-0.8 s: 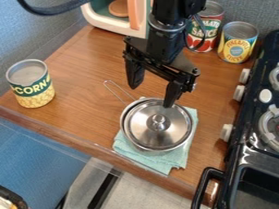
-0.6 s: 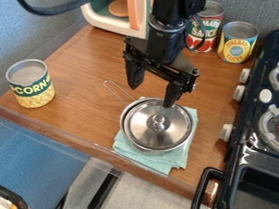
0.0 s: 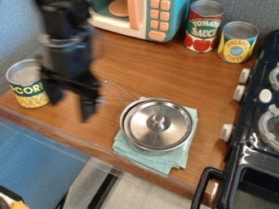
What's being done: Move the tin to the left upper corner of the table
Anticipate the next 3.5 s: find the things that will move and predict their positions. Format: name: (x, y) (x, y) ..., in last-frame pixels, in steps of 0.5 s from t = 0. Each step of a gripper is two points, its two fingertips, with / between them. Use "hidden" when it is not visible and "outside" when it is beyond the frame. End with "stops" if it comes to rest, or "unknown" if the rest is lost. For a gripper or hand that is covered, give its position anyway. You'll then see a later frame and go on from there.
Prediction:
yellow and green corn tin: (31, 83) (31, 83) (31, 83) (37, 79) (61, 68) (85, 56) (92, 48) (98, 47)
black robot gripper: (54, 104)/(85, 122) (9, 106)/(26, 123) (0, 102)/(13, 118) (3, 86)/(26, 100) (30, 77)/(53, 90) (56, 68)/(78, 80) (65, 58)/(89, 67) (75, 48)/(101, 56)

